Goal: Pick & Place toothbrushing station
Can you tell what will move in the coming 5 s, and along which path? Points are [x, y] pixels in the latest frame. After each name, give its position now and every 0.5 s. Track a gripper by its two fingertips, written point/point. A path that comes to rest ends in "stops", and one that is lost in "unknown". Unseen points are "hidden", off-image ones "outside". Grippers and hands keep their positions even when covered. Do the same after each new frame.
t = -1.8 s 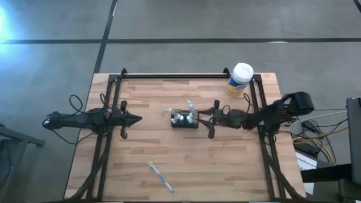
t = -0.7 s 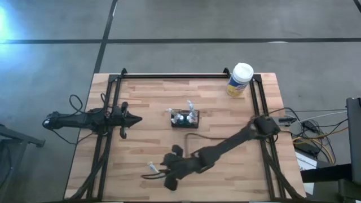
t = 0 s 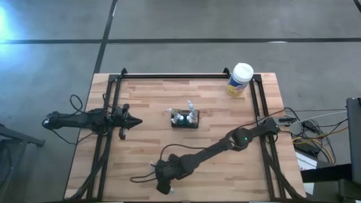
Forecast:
wrapped blue and white toothbrush: [162, 178] [167, 176] [166, 175] [164, 158] [164, 153] [171, 136] [173, 122] stops
robot's left gripper: [142, 122]/[142, 122] [142, 122]/[142, 122] [142, 122]/[142, 123] [142, 125]/[142, 125] [141, 128]/[141, 129] [143, 123]/[143, 123] [154, 117]/[154, 120] [168, 114]/[167, 126] [170, 115]/[169, 126] [173, 116]/[173, 122] [172, 119]/[172, 120]
robot's right gripper: [160, 179]/[164, 172] [169, 175]/[172, 167] [170, 168]/[171, 167] [168, 158]/[168, 157] [164, 153]/[164, 153] [173, 129]/[173, 129] [173, 123]/[173, 123] [173, 122]/[173, 122] [173, 118]/[173, 118] [173, 118]/[172, 118] [173, 121]/[172, 118]

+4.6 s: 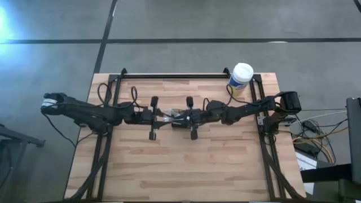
robot's left gripper: [173, 117]/[173, 120] [172, 119]/[172, 120] [170, 125]/[170, 126] [175, 119]/[175, 120] [179, 117]/[179, 117] [180, 118]/[180, 119] [178, 118]/[178, 123] [170, 114]/[171, 120] [153, 115]/[153, 117] [144, 110]/[144, 110] [140, 117]/[140, 117]
robot's right gripper: [173, 118]/[172, 118] [174, 122]/[173, 116] [192, 119]/[191, 111] [205, 117]/[205, 117] [207, 122]/[207, 121] [207, 122]/[207, 122] [207, 122]/[207, 122] [207, 122]/[207, 122] [213, 119]/[213, 119] [225, 117]/[225, 117] [227, 113]/[227, 113]

